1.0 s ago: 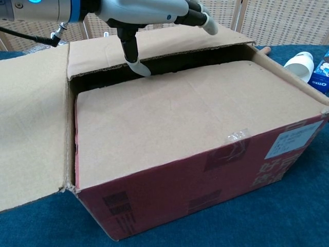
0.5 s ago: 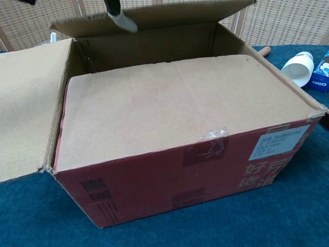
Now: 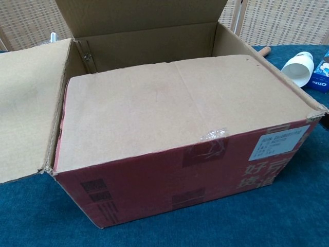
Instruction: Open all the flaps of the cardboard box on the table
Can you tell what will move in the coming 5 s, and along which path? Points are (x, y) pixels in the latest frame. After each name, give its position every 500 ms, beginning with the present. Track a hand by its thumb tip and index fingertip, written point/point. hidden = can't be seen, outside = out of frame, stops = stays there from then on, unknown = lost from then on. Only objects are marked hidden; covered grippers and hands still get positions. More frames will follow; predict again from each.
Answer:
red and brown cardboard box: (158, 109) (158, 109) (158, 115) (158, 115) (158, 115) (158, 115) (159, 113) (160, 105) (161, 102) (161, 102) (163, 121)
five-fingered robot hand: outside outside outside (117, 16)/(152, 0) (132, 45)/(165, 29) (149, 56)/(175, 51) (163, 64)/(187, 64) outside outside outside (315, 63)/(328, 77)

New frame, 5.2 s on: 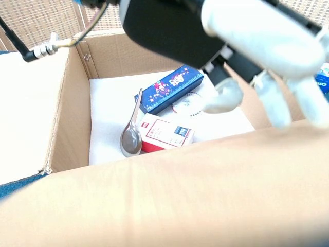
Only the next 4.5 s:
five-fingered robot hand: (315, 63)/(328, 77) (261, 113)/(309, 98) (195, 119)/(248, 93) (124, 123)/(174, 98) (118, 101)/(149, 82) (129, 78)/(149, 64) (136, 51)/(153, 37) (117, 11)/(138, 4) outside outside

